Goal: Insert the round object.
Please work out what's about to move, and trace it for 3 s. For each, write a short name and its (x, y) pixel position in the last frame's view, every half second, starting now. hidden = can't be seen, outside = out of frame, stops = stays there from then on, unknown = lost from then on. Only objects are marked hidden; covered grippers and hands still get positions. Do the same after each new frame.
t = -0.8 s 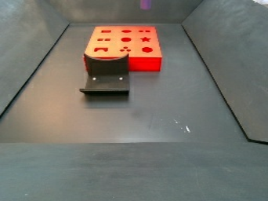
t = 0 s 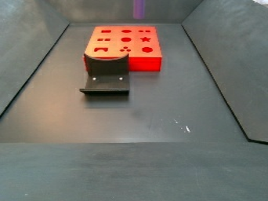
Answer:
purple round peg: (139, 9) (129, 15) (126, 18) (126, 19) (125, 21) (123, 24) (121, 26)

